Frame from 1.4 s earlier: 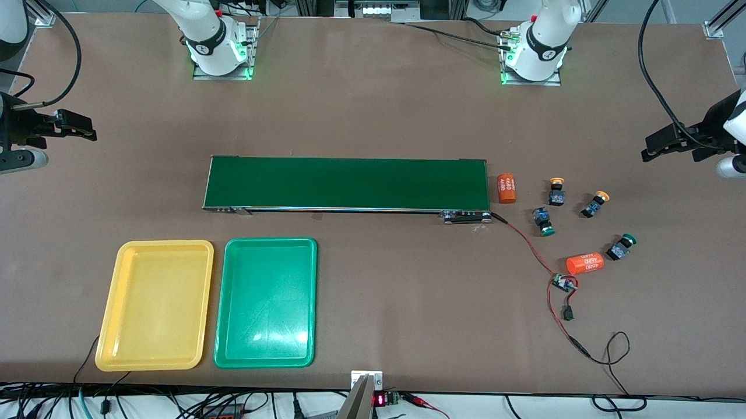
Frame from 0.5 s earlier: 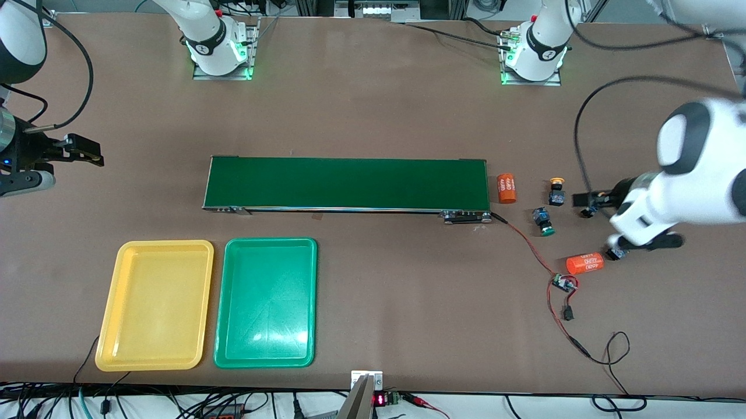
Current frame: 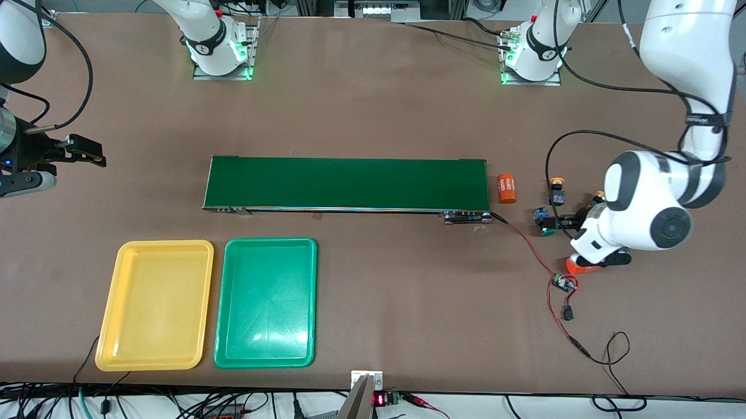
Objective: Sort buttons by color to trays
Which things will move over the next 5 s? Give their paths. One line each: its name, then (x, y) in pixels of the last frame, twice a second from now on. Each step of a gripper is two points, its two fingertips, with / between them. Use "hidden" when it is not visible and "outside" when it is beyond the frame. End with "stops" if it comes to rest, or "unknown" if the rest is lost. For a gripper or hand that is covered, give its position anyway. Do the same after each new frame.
green push button: (543, 221) hidden hidden hidden hidden hidden hidden (448, 179) (440, 179) (432, 179) (425, 179)
robot's left gripper: (547, 221)/(579, 219) (533, 213)/(562, 211) (527, 211)/(553, 210) (526, 211)/(537, 211) (496, 195)/(508, 198) (452, 166)/(463, 169) (454, 171)/(477, 176) (506, 192)/(537, 193) (496, 194)/(524, 196) (498, 190)/(517, 191) (511, 199)/(527, 200)
robot's right gripper: (56, 171)/(102, 163) (58, 168)/(103, 160) (62, 168)/(106, 159) (62, 168)/(105, 159) (63, 168)/(107, 160) (64, 168)/(107, 160) (64, 168)/(107, 160) (64, 170)/(107, 161) (64, 169)/(107, 161) (68, 159)/(109, 151) (100, 123)/(136, 117)

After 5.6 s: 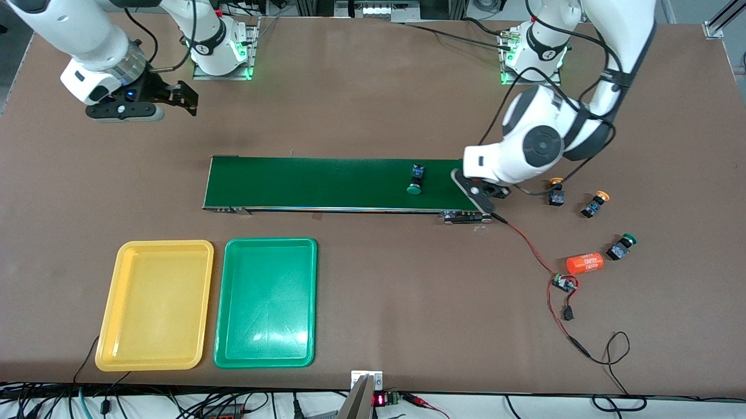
green push button: (416, 179) (410, 179) (403, 179) (396, 179) (389, 179) (382, 179) (377, 179) hidden hidden hidden hidden
orange cylinder: hidden (459, 185) (458, 185) (451, 184) (444, 184) (438, 184) (431, 184) (424, 183) (417, 183) (410, 183) (403, 183)
orange cylinder: (585, 263) (585, 263) (585, 263) (585, 263) (585, 263) (585, 263) (585, 263) (586, 267) (557, 255) (510, 218) (477, 189)
robot's left gripper: (468, 174)/(479, 186) (459, 177)/(461, 192) (460, 173)/(462, 195) (522, 195)/(536, 226) (572, 225)/(593, 252) (587, 248)/(606, 277) (582, 249)/(599, 277) (583, 260)/(592, 275) (560, 251)/(565, 268) (507, 205)/(506, 222) (484, 181)/(483, 198)
robot's right gripper: (154, 114)/(192, 113) (194, 117)/(231, 116) (275, 115)/(309, 115) (303, 128)/(337, 130) (310, 138)/(344, 140) (325, 155)/(359, 158) (346, 165)/(378, 168) (349, 174)/(380, 178) (354, 181)/(376, 182) (342, 190)/(354, 191) (260, 223)/(273, 224)

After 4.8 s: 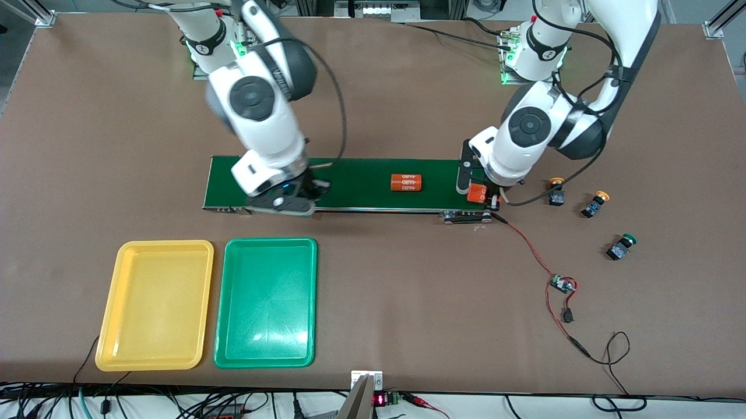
green push button: hidden (219, 239) (220, 248) (233, 264) (248, 279) (253, 285) stops
orange cylinder: (406, 183) (399, 183) (392, 183) (385, 182) (378, 182) (372, 182) (365, 182) (358, 182) (351, 182) (344, 182) (338, 182)
orange cylinder: (481, 194) (470, 182) (466, 183) (460, 183) (453, 184) (446, 183) (439, 183) (433, 183) (426, 183) (418, 183) (412, 182)
robot's left gripper: (487, 187)/(485, 203) (476, 174)/(475, 191) (474, 168)/(473, 193) (532, 184)/(542, 216) (561, 193)/(585, 215) (551, 190)/(581, 196) (544, 192)/(572, 197) (547, 194)/(563, 197) (543, 193)/(557, 196) (482, 180)/(495, 183) (461, 187)/(475, 190)
robot's right gripper: (297, 203)/(310, 205) (216, 238)/(229, 239) (217, 246)/(229, 247) (228, 277)/(239, 278) (235, 289)/(255, 290) (225, 288)/(256, 289) (241, 249)/(275, 252) (295, 174)/(329, 178) (314, 172)/(346, 177) (312, 175)/(345, 179) (308, 178)/(341, 181)

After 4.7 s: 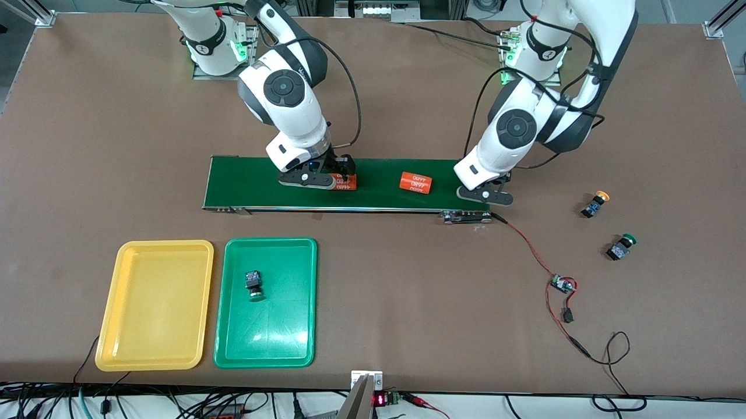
orange cylinder: (342, 182) (335, 182) (328, 182) (324, 182) hidden hidden hidden hidden (283, 180) (279, 180) (271, 180)
orange cylinder: (415, 183) (409, 182) (402, 182) (396, 182) (389, 182) (382, 182) (375, 182) (368, 182) (361, 182) (354, 182) (347, 182)
yellow push button: hidden hidden hidden (449, 190) (442, 190) (435, 190) (427, 190) (421, 190) (414, 190) (407, 190) (400, 190)
yellow push button: (594, 204) hidden hidden hidden hidden hidden hidden hidden hidden (462, 180) (456, 180)
robot's left gripper: (468, 180)/(481, 183) (456, 191)/(473, 193) (505, 184)/(539, 185) (571, 193)/(602, 197) (577, 206)/(606, 221) (584, 204)/(607, 219) (592, 210)/(601, 217) (529, 203)/(539, 210) (464, 182)/(475, 185) (459, 191)/(474, 194) (530, 205)/(564, 206)

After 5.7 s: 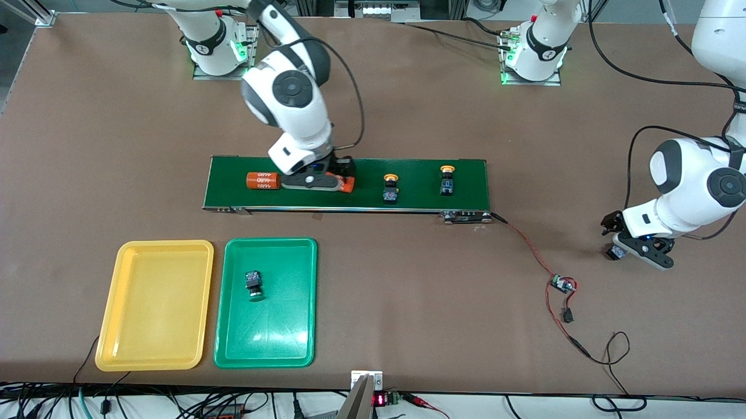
orange cylinder: (262, 180) (256, 180) (249, 180) (243, 180) (237, 180) (230, 180) (223, 180) (217, 180) (209, 181) (196, 183) (176, 186)
orange cylinder: (338, 182) (331, 181) (325, 180) (318, 180) (311, 180) (305, 180) hidden (291, 180) (284, 180) (277, 180) (271, 180)
yellow push button: (390, 189) (384, 189) (377, 189) (372, 189) hidden hidden hidden hidden (134, 270) (147, 286) (146, 285)
yellow push button: (448, 180) (440, 180) (433, 180) (427, 180) (421, 179) (414, 179) (407, 179) (400, 179) (393, 179) (387, 179) (379, 179)
green push button: (621, 247) (621, 247) (621, 247) (621, 247) (621, 246) (620, 244) hidden hidden hidden (451, 184) (444, 184)
robot's left gripper: (605, 234)/(636, 252) (615, 245)/(644, 266) (615, 248)/(643, 268) (607, 245)/(633, 266) (610, 249)/(625, 262) (598, 239)/(610, 248) (494, 195)/(508, 201) (453, 181)/(467, 183) (448, 189)/(461, 191) (459, 201)/(489, 204) (563, 226)/(598, 220)
robot's right gripper: (310, 179)/(343, 181) (346, 175)/(378, 178) (345, 179)/(377, 182) (345, 179)/(376, 183) (346, 185)/(376, 188) (353, 192)/(367, 193) (312, 203)/(327, 204) (166, 225)/(183, 225) (128, 265)/(142, 264) (139, 287)/(153, 285) (123, 269)/(157, 266)

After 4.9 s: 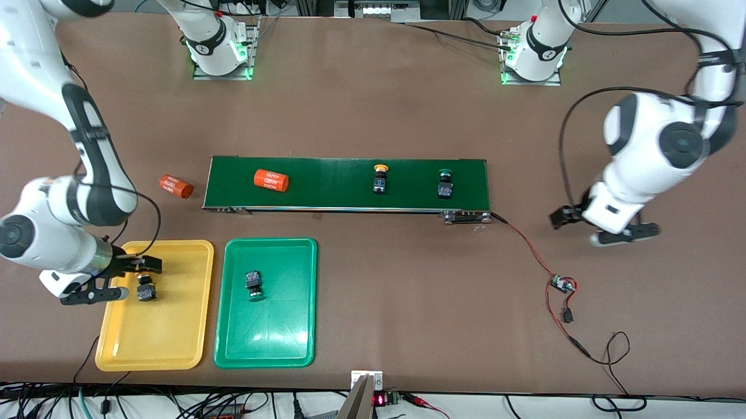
orange cylinder: (272, 180) (264, 180) (257, 180) (250, 180) (243, 180) (236, 179) (231, 179) hidden (215, 179) (206, 181) (199, 182)
yellow push button: (380, 179) (373, 179) (366, 179) (360, 179) (355, 178) hidden hidden hidden (184, 260) (183, 270) (182, 278)
green push button: (445, 184) (437, 184) (431, 184) (424, 184) (417, 184) (410, 183) (403, 183) (396, 183) (388, 183) (381, 183) (377, 183)
robot's left gripper: (552, 226)/(587, 220) (615, 214)/(658, 210) (647, 193)/(694, 190) (648, 180)/(693, 177) stops
robot's right gripper: (125, 274)/(157, 271) (156, 219)/(193, 221) (280, 180)/(315, 189) (314, 169)/(347, 174) (323, 179)/(354, 184) (328, 188)/(351, 192) (328, 201)/(339, 203) (253, 240)/(265, 241) (176, 272)/(188, 272) (171, 288)/(183, 287) (162, 287)/(193, 285)

